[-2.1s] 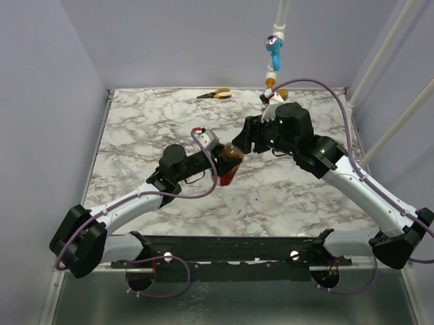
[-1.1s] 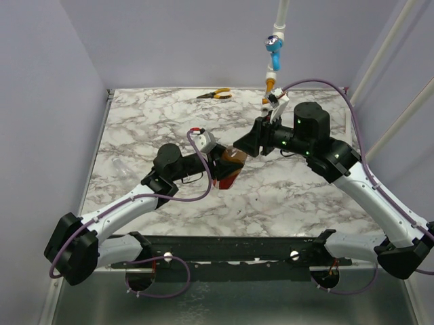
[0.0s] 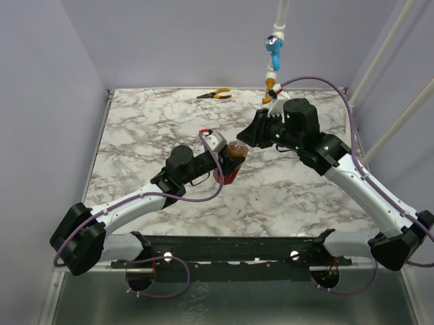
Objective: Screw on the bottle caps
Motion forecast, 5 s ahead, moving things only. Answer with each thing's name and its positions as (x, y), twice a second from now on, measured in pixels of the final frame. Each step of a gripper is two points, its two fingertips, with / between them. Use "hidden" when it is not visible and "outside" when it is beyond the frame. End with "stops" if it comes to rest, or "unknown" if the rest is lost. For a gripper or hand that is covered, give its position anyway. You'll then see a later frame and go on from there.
amber bottle with red label: (231, 162) (231, 157) (228, 157) (228, 178) (226, 183) (226, 183) (225, 182) (225, 177) (224, 167) (217, 158) (211, 154)
white bottle cap: hidden (243, 133) (241, 132) (241, 153) (237, 160) (237, 160) (236, 159) (237, 154) (240, 148) (239, 142) (237, 142)
robot's left gripper: (236, 148)/(244, 156) (233, 142)/(242, 149) (233, 144)/(242, 152) (238, 165)/(241, 174) (235, 169)/(238, 179) (235, 169)/(238, 179) (234, 169)/(237, 179) (232, 161)/(237, 170) (230, 152)/(238, 160) (222, 144)/(230, 151) (217, 141)/(222, 147)
robot's right gripper: (238, 136)/(244, 135) (241, 130)/(247, 132) (238, 121)/(259, 125) (234, 143)/(248, 135) (235, 159)/(243, 151) (235, 159)/(240, 152) (235, 158)/(238, 154) (234, 150)/(237, 149) (240, 143)/(245, 145) (238, 139)/(242, 142) (233, 138)/(236, 143)

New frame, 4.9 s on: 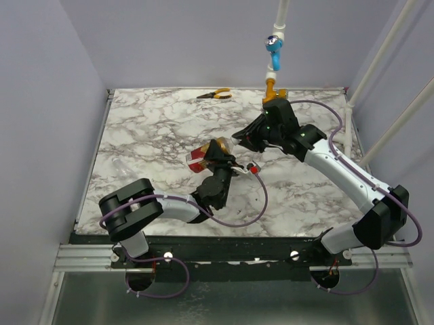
amber bottle with red label: (209, 154) (225, 156) (220, 174) (221, 185) (221, 188) (220, 183) (219, 174) (216, 157) (219, 140) (234, 141) (235, 142)
white bottle cap: (235, 141) (252, 152) (240, 158) (239, 165) (238, 166) hidden hidden hidden hidden hidden hidden
robot's left gripper: (217, 141)/(222, 147) (238, 146)/(242, 155) (232, 162)/(237, 173) (232, 175)/(234, 185) (232, 175)/(234, 185) (231, 170)/(234, 180) (226, 158)/(234, 167) (223, 146)/(231, 154) (223, 129)/(233, 130) (228, 138)/(246, 133) (223, 133)/(242, 129)
robot's right gripper: (234, 138)/(237, 142) (228, 138)/(246, 151) (243, 129)/(261, 128) (240, 159)/(249, 151) (238, 165)/(243, 161) (237, 161)/(240, 160) (238, 151)/(242, 153) (233, 136)/(250, 149) (272, 141)/(291, 154) (275, 151)/(294, 164) (275, 152)/(295, 163)

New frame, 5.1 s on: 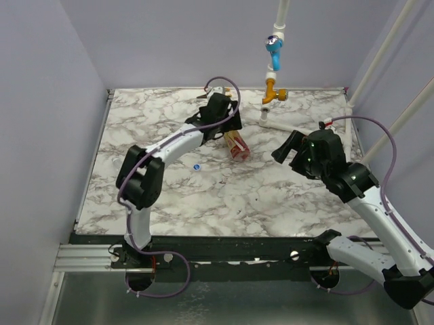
clear plastic bottle: (129, 176) (129, 176) (130, 176) (132, 175) (137, 170) (140, 168) (146, 166) (172, 160) (203, 163) (216, 177) (216, 177)
robot's left gripper: (217, 126)/(238, 123) (116, 155)/(135, 140) (118, 179)/(133, 164) (126, 174)/(133, 168) (127, 162)/(135, 156) (131, 160)/(140, 155) (134, 159)/(143, 155) (171, 151)/(181, 151) (209, 160)/(215, 169) (219, 170)/(224, 181) (218, 172)/(223, 183)
robot's right gripper: (274, 153)/(295, 164) (249, 166)/(272, 170) (234, 167)/(255, 169) (213, 172)/(233, 170) (198, 168)/(214, 163) (190, 168)/(200, 164) (194, 168)/(199, 167) (218, 163)/(224, 162) (240, 143)/(246, 143) (237, 156)/(242, 155) (241, 166)/(245, 165)

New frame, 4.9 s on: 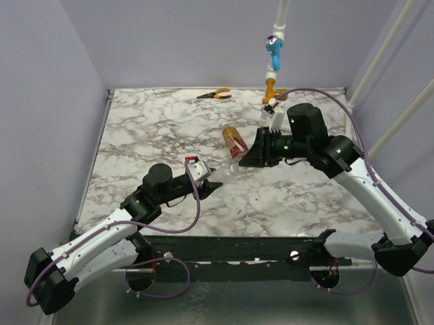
clear plastic bottle: (216, 177) (216, 177) (217, 176) (218, 174) (219, 172) (220, 169) (220, 166) (223, 164) (226, 163) (228, 164) (229, 169)
robot's left gripper: (217, 172)/(223, 182) (219, 172)/(225, 182) (221, 171)/(226, 181) (222, 168)/(228, 177) (223, 162)/(229, 171) (220, 156)/(228, 164) (219, 154)/(228, 161) (222, 156)/(231, 163) (227, 155)/(236, 162) (228, 155)/(237, 162) (230, 159)/(237, 166)
robot's right gripper: (241, 162)/(245, 161) (240, 166)/(244, 166) (239, 162)/(243, 162) (238, 157)/(243, 157) (239, 153)/(244, 155) (237, 149)/(242, 152) (235, 144)/(240, 147) (236, 143)/(243, 147) (235, 142)/(246, 148) (235, 136)/(257, 148) (236, 138)/(256, 136)

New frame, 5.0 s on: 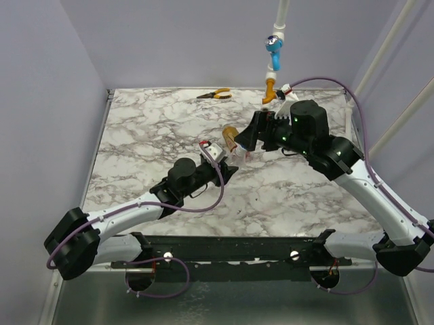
clear plastic bottle: (229, 169) (225, 173) (225, 176) (224, 176) (224, 172) (224, 164) (221, 160) (216, 154) (222, 172) (224, 179) (224, 180)
blue bottle cap: (242, 146) (237, 148) (236, 152) (235, 152) (235, 148) hidden hidden (227, 129) (233, 145) hidden (234, 153)
robot's left gripper: (230, 159)/(237, 166) (228, 164)/(233, 172) (229, 168)/(233, 177) (228, 169)/(232, 177) (226, 160)/(232, 167) (221, 155)/(230, 160) (219, 151)/(228, 156) (215, 148)/(224, 153) (225, 163)/(230, 170) (228, 171)/(232, 178) (228, 170)/(232, 178)
robot's right gripper: (236, 138)/(256, 136) (235, 153)/(247, 145) (233, 155)/(241, 148) (234, 155)/(239, 150) (235, 145)/(239, 143) (234, 139)/(240, 141) (229, 135)/(243, 140) (235, 132)/(256, 133) (230, 150)/(243, 143) (230, 152)/(238, 146) (232, 155)/(239, 150)

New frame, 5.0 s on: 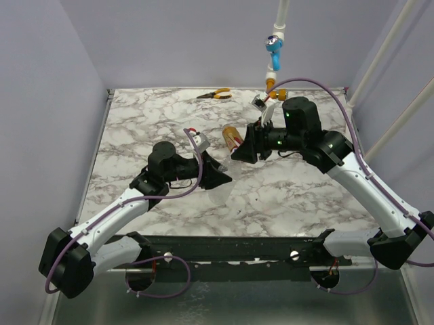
clear plastic bottle: (224, 180) (225, 171) (225, 163) (226, 163) (227, 165) (229, 174) (230, 178) (230, 177) (227, 170) (225, 166) (222, 165)
blue bottle cap: (234, 153) hidden hidden hidden hidden (241, 150) (241, 155) (241, 154) hidden hidden (233, 139)
robot's left gripper: (228, 170)/(232, 178) (227, 164)/(232, 171) (222, 156)/(231, 161) (224, 146)/(233, 151) (224, 153)/(232, 158) (233, 167)/(237, 174) (234, 171)/(237, 178) (234, 171)/(237, 178) (228, 164)/(235, 170) (225, 154)/(234, 160) (223, 163)/(230, 170)
robot's right gripper: (232, 155)/(239, 150) (234, 149)/(239, 147) (233, 139)/(239, 141) (223, 139)/(243, 147) (234, 133)/(257, 135) (239, 148)/(251, 143) (238, 154)/(247, 149) (240, 156)/(244, 154) (238, 150)/(243, 151) (224, 145)/(245, 151) (233, 131)/(256, 131)

